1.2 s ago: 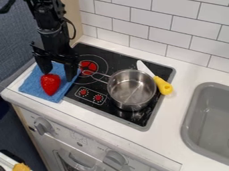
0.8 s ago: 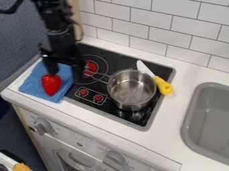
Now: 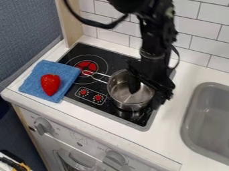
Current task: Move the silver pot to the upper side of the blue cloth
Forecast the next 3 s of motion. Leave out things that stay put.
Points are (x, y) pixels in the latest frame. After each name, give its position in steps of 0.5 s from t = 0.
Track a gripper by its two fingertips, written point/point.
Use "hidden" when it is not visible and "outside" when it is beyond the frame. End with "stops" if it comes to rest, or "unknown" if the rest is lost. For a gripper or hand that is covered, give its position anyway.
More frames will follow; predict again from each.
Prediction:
silver pot: (131, 90) (131, 90) (130, 88) (116, 79) (100, 67) (90, 57) (84, 52)
black robot gripper: (133, 93)/(155, 109) (139, 99)/(153, 110) (142, 101)/(148, 108) (133, 91)/(137, 96) (118, 77)/(122, 79) (104, 65)/(109, 68) (98, 60)/(103, 62)

